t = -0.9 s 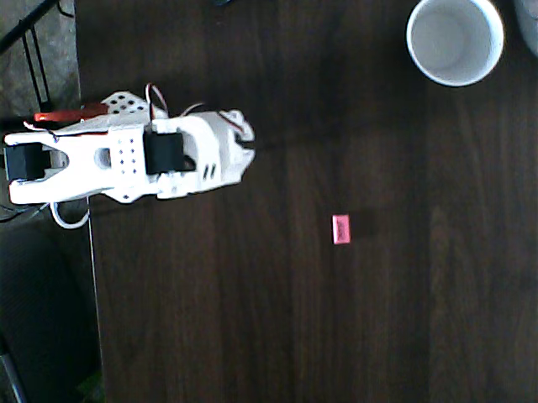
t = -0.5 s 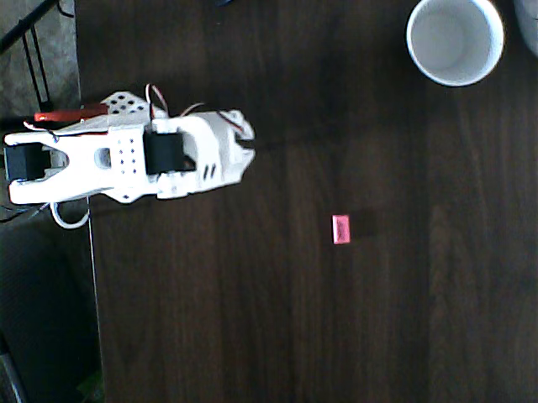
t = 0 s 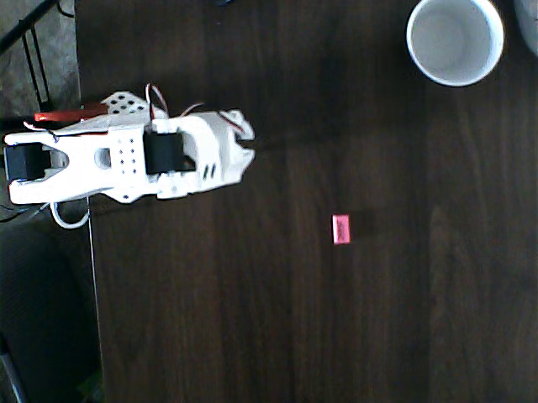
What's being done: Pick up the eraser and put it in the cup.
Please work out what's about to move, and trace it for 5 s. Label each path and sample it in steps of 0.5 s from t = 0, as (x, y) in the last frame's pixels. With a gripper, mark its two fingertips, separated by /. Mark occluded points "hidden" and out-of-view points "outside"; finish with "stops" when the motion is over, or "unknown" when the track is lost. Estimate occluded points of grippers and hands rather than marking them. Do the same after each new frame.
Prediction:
white robot gripper: (254, 152)/(253, 138) (254, 152)/(253, 138) (254, 150)/(252, 129) (254, 143)/(248, 103) (260, 165)/(261, 157) (299, 208)/(302, 199) (326, 230)/(334, 220) (326, 231)/(342, 219) (326, 233)/(351, 217) (328, 235)/(354, 219) (331, 235)/(351, 225)

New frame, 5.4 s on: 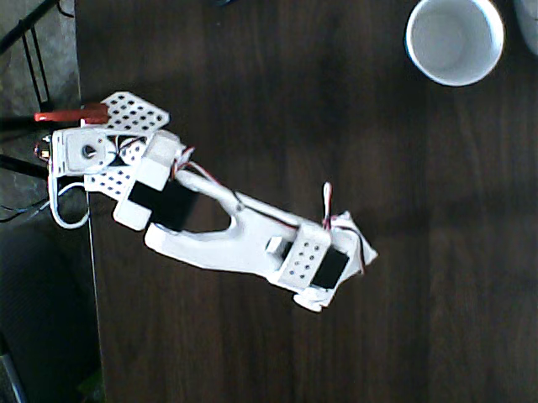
pink eraser: hidden hidden (403, 99) (436, 69) hidden hidden hidden hidden (428, 42) stops
white robot gripper: (334, 236)/(349, 229) (348, 218)/(361, 212) (381, 147)/(392, 137) (431, 75)/(443, 61) (450, 50)/(463, 37) (450, 49)/(468, 26) (407, 86)/(421, 64) (352, 131)/(360, 116) (297, 176)/(299, 167) (277, 176)/(278, 168) (266, 164)/(266, 156)

